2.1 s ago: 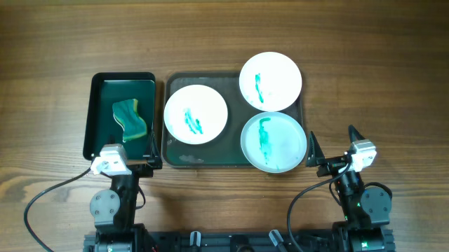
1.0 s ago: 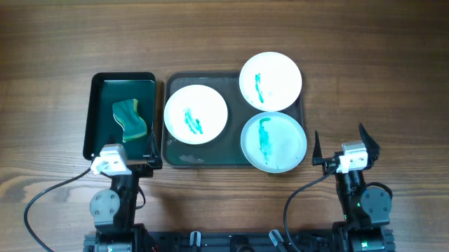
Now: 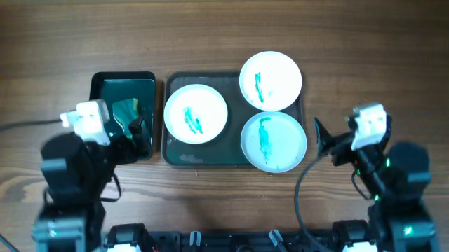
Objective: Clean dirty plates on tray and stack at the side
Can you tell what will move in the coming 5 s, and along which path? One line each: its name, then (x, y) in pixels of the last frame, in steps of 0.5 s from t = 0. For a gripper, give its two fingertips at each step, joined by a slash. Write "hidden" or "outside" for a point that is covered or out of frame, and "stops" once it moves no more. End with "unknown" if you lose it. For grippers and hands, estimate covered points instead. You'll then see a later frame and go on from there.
green and yellow sponge: (129, 120) (129, 120) (129, 120) (129, 120) (129, 120) (130, 121) (132, 123) (164, 113) (199, 109) (198, 112) (203, 107)
white plate: (196, 114) (196, 114) (196, 114) (196, 114) (197, 113) (196, 113) (196, 113) (197, 112) (199, 111) (198, 109) (200, 106)
robot's left gripper: (103, 118)/(143, 114) (117, 113)/(153, 103) (108, 103)/(145, 92) (95, 103)/(132, 89) (117, 115)/(142, 107) (123, 120)/(136, 116) (131, 121)/(136, 120) (152, 93)/(152, 93) (189, 112)/(189, 111) (189, 110)/(190, 110) (218, 112)/(218, 112)
robot's right gripper: (316, 118)/(358, 105) (286, 104)/(311, 105) (219, 102)/(230, 101) (225, 107)/(228, 107) (225, 108)/(225, 108) (224, 107)/(225, 107) (224, 107)/(224, 107) (224, 108)/(224, 108) (229, 110)/(229, 110) stops

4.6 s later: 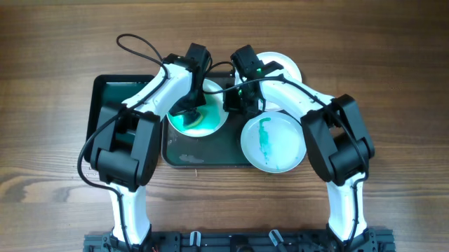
green and yellow sponge: (191, 112) (205, 106) (213, 103) (217, 106) (210, 121) (196, 112) (172, 106) (147, 101) (144, 99) (150, 98) (174, 93)
white plate: (198, 108) (200, 105) (201, 106) (201, 108) (201, 110) (202, 105) (214, 96) (225, 87) (248, 79) (281, 79) (349, 105)
robot's left gripper: (184, 111)/(184, 111) (213, 106)/(213, 106) (208, 119)/(208, 119) (196, 103)/(196, 103) (223, 121)/(223, 121) (187, 107)/(187, 107) (136, 90)/(137, 90) (137, 90)/(137, 90) (137, 90)/(137, 90) (148, 88)/(148, 88) (172, 83)/(172, 83)
robot's right gripper: (228, 111)/(228, 111) (230, 110)/(231, 110) (231, 111)/(231, 111) (230, 110)/(230, 110) (230, 112)/(230, 112) (230, 110)/(230, 110) (243, 101)/(243, 101) (249, 86)/(249, 86) (232, 103)/(233, 103) (340, 77)/(340, 77) (377, 122)/(377, 122)

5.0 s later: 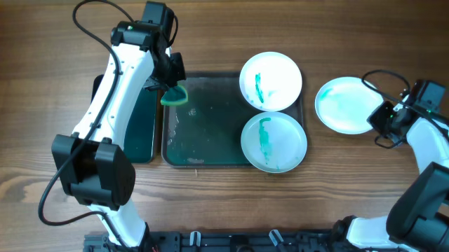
green and yellow sponge: (174, 93) (178, 93) (183, 93) (187, 92) (187, 92) (187, 92) (187, 92) (199, 119) (199, 124) (205, 124) (207, 127)
pale blue plate: (274, 142) (274, 142) (274, 142) (273, 142) (258, 138) (211, 117) (208, 120) (208, 122) stops
robot's left gripper: (172, 83)/(172, 83) (180, 84)/(180, 84) (185, 82)/(185, 82) (185, 82)/(185, 82) (185, 82)/(185, 82) (185, 82)/(186, 82) (185, 82)/(186, 82) (198, 113)/(198, 113) (217, 123)/(217, 123) (188, 124)/(188, 124) (210, 117)/(210, 117)
robot's right gripper: (377, 122)/(377, 122) (345, 125)/(352, 131) (300, 141)/(308, 143) (304, 143)/(309, 144) (284, 137)/(284, 137) (239, 122)/(245, 123) (237, 118)/(238, 118) stops

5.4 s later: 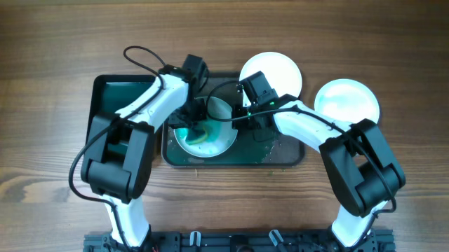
green and yellow sponge: (196, 129) (207, 133) (190, 132) (174, 125) (151, 106) (148, 104) stops
pale blue plate: (206, 127) (206, 125) (205, 124) (206, 122) (213, 118) (219, 101) (220, 103) (222, 105) (240, 84) (294, 81) (340, 104)
robot's left gripper: (192, 127)/(192, 127) (201, 123)/(201, 123) (221, 134)/(221, 134) (171, 122)/(171, 122) (146, 96)/(146, 96) stops
robot's right gripper: (235, 121)/(235, 121) (235, 120)/(235, 120) (235, 120)/(236, 120) (235, 120)/(235, 120) (242, 111)/(243, 111) (250, 93)/(250, 93) (251, 102)/(251, 102) (254, 98)/(254, 98) (253, 90)/(253, 90) (350, 92)/(350, 92) (383, 117)/(390, 125)

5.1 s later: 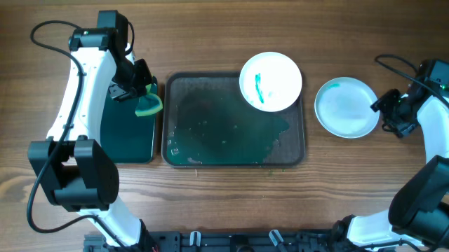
green and yellow sponge: (148, 103) (148, 100) (150, 100) (153, 101) (179, 107) (212, 117) (231, 121) (217, 122) (221, 117) (206, 114) (178, 102)
white plate: (270, 81) (270, 81) (252, 98) (235, 113) (232, 114) (229, 115) (229, 114) (227, 115) (227, 112) (227, 116) (232, 109)
robot's left gripper: (143, 94)/(144, 94) (144, 91)/(144, 91) (144, 91)/(144, 91) (149, 91)/(149, 91) (167, 94)/(167, 94) (211, 112)/(211, 112) (232, 119)/(232, 119) (221, 121)/(221, 121) (207, 113)/(207, 113) (231, 113)/(231, 113) (159, 96)/(159, 96)
robot's right gripper: (377, 110)/(391, 125) (294, 72)/(311, 75) (295, 80)/(295, 80) (262, 110)/(269, 110) (263, 117)/(263, 117) (258, 117)/(258, 117) stops

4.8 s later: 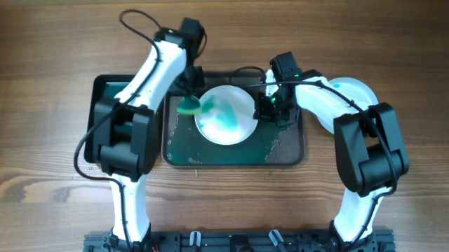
green and yellow sponge: (189, 102) (165, 101) (142, 100) (133, 99) (133, 99) (133, 99) (128, 112) (134, 118) stops
white plate: (226, 115) (239, 101) (252, 88) (241, 93) (276, 104) (347, 106) stops
robot's left gripper: (188, 95)/(188, 95) (124, 92)/(124, 91) (127, 90)/(127, 89) (127, 89)/(127, 89) (127, 89)/(127, 89) (127, 90)/(127, 90) (126, 103)/(126, 103) (105, 104)/(142, 98) (98, 91)/(139, 84) stops
robot's right gripper: (255, 118)/(255, 118) (262, 100)/(262, 100) (271, 84)/(272, 84) (256, 92)/(256, 92) (337, 90)/(338, 91) (369, 121)/(381, 132) (312, 95)/(331, 100) (317, 105)/(340, 108) (327, 138)/(367, 136) (340, 129)/(384, 122) (321, 128)/(361, 118)

